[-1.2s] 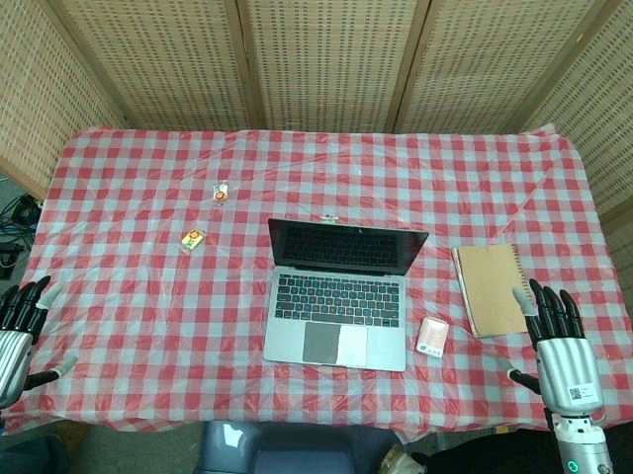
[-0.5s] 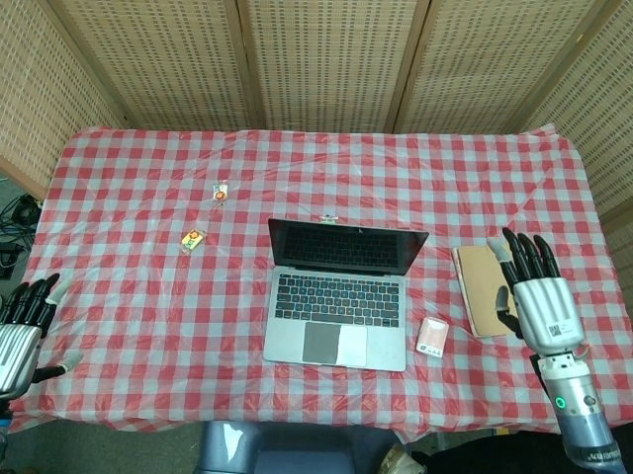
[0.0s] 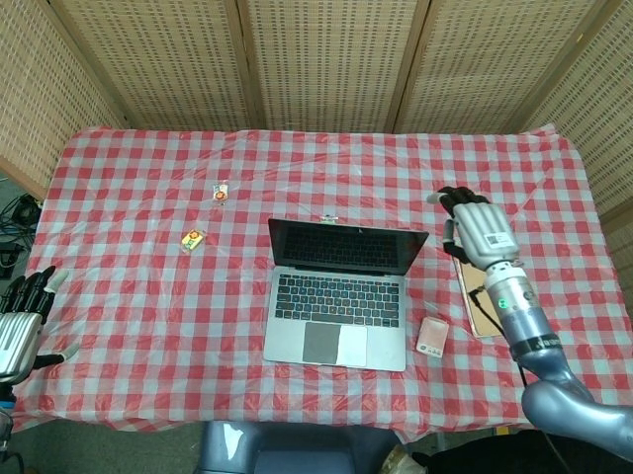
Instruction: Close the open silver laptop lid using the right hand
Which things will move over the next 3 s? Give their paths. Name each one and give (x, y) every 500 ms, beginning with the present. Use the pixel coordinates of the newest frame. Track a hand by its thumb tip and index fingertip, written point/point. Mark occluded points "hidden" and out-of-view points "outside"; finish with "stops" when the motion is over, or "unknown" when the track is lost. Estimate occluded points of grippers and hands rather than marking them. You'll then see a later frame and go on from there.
silver laptop: (340, 294) (340, 295) (339, 303) (336, 317) stops
left robot hand: (78, 346)/(66, 272) (79, 346)/(67, 271) (81, 346)/(70, 271) (84, 347)/(76, 272) (88, 350)/(82, 275) (92, 352)/(88, 278) (95, 354)/(93, 281)
right robot hand: (450, 221)/(429, 199) (380, 239)/(362, 217) (375, 260)/(359, 243) (369, 301)/(352, 288) (370, 343)/(351, 335) (381, 361)/(357, 349) (388, 361)/(363, 364)

